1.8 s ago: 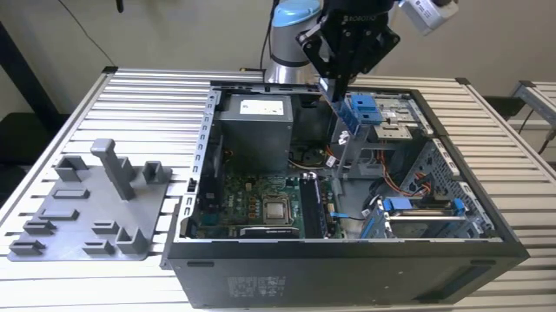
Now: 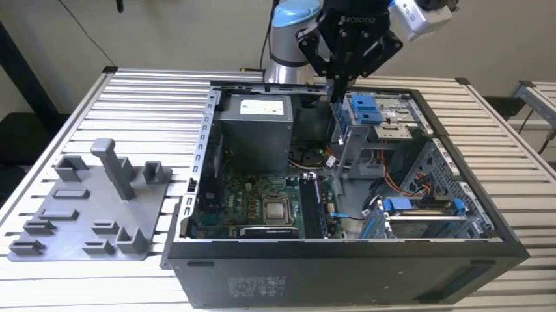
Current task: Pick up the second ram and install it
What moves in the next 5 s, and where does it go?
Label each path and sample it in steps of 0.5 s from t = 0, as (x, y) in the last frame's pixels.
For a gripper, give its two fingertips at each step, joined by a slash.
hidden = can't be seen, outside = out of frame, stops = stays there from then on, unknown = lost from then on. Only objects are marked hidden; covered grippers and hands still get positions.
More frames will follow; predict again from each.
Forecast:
RAM stick: (337, 107) (337, 108) (337, 108) (337, 108) (337, 109) (337, 111) (336, 114) (335, 117) (335, 120) stops
gripper: (336, 98)/(334, 98) (337, 98)/(334, 98) (337, 98)/(334, 98) (337, 98)/(334, 98) (336, 98)/(334, 98) (336, 100)/(334, 100) (336, 102)/(333, 102) (335, 105)/(332, 105) (334, 108)/(332, 108) stops

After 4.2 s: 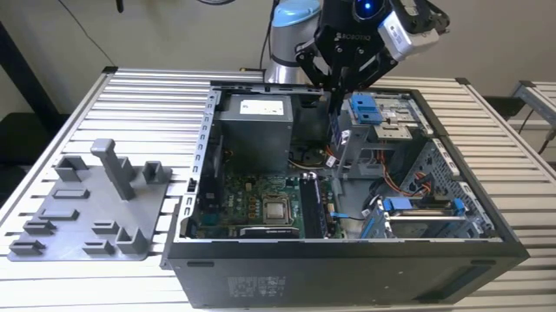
RAM stick: (334, 121) (334, 122) (334, 123) (334, 126) (333, 129) (333, 132) (332, 137) (331, 141) (330, 144) stops
gripper: (334, 109)/(332, 109) (334, 110)/(332, 109) (334, 110)/(332, 110) (334, 110)/(331, 110) (333, 113)/(331, 113) (332, 117)/(330, 117) (332, 122)/(329, 121) (331, 126)/(329, 126) (331, 128)/(328, 128) stops

